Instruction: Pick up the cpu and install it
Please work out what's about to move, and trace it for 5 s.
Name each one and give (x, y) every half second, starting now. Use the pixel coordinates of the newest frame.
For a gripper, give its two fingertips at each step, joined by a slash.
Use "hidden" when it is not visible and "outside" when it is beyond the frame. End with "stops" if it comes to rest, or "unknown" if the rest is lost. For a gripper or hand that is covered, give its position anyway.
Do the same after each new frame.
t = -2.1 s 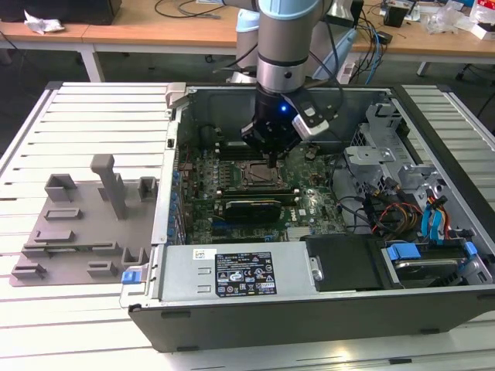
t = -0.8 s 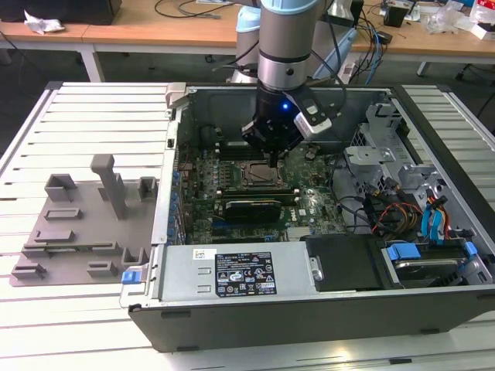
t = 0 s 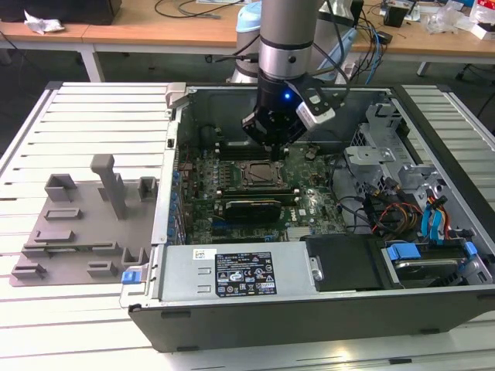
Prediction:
gripper: (273, 163)/(273, 163) (274, 161)/(273, 161) (274, 160)/(273, 160) (274, 160)/(273, 160) (274, 160)/(273, 160) (274, 162)/(274, 162) (274, 164)/(274, 164) (275, 166)/(274, 166) (275, 174)/(275, 174) (276, 177)/(275, 177) (276, 179)/(275, 179)

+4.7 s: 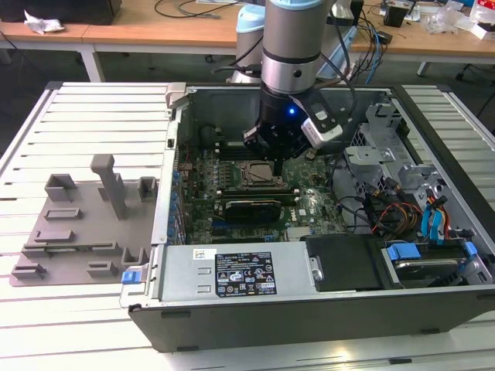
gripper: (276, 178)/(275, 178) (276, 179)/(275, 179) (276, 182)/(275, 182) (275, 184)/(275, 184) (273, 184)/(273, 184) (268, 185)/(268, 185) (266, 187)/(265, 187) (260, 189)/(259, 189) (255, 191)/(255, 191) stops

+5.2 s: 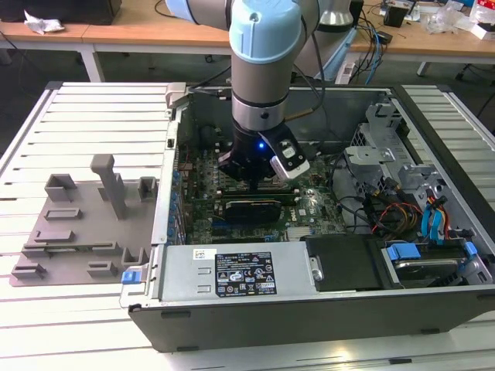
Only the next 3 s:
gripper: (252, 193)/(252, 193) (251, 193)/(250, 193) (247, 191)/(246, 191) (241, 191)/(241, 191) (237, 190)/(237, 190) stops

